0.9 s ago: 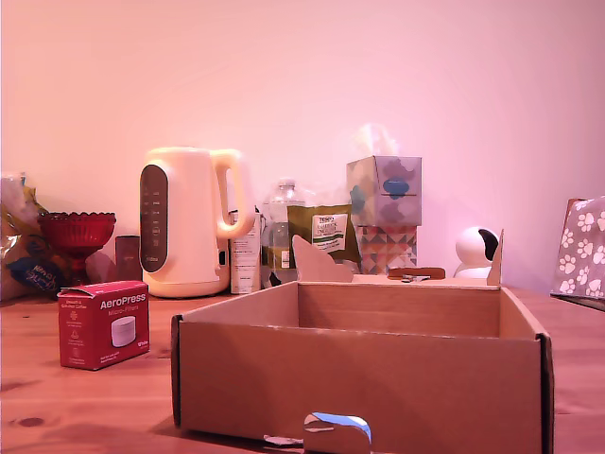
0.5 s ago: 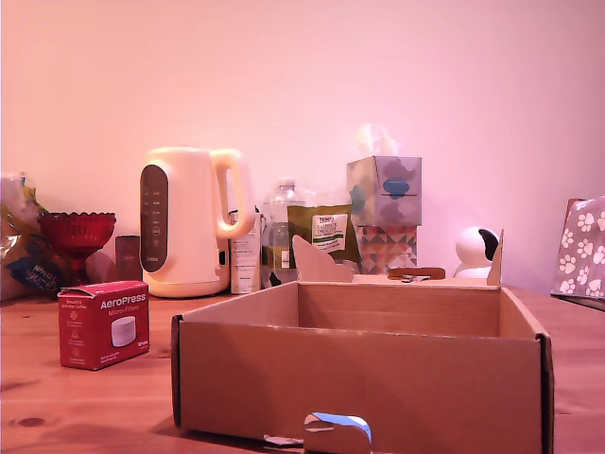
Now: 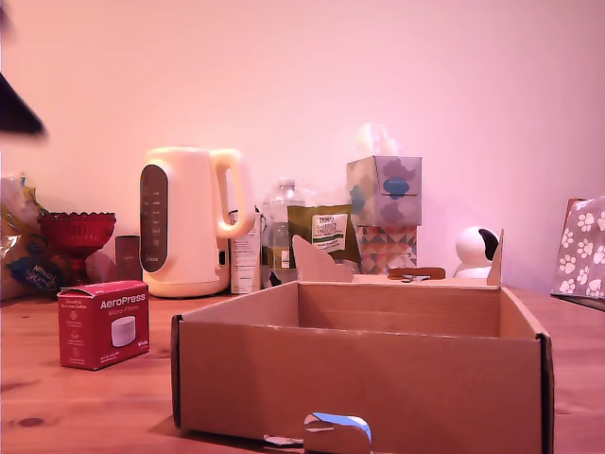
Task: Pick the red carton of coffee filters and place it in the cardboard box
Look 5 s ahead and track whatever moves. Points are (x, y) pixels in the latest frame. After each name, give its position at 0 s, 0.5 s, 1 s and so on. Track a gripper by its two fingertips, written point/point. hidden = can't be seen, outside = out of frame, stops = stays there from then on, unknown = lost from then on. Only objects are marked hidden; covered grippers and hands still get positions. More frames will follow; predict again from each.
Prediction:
red coffee filter carton: (104, 325) (104, 325) (104, 325) (104, 325) (106, 288) (111, 174) (263, 174) (348, 187) (363, 292) (364, 325) (363, 328)
black robot gripper: (42, 134)/(45, 131) (86, 225)/(90, 221) (60, 251)/(126, 249) (130, 328)/(115, 310) (113, 288)/(104, 278) (114, 174)/(108, 169) (265, 175)/(261, 169) (354, 187)/(350, 182) (375, 268)/(371, 260) (298, 212)/(340, 201) (252, 200)/(273, 195)

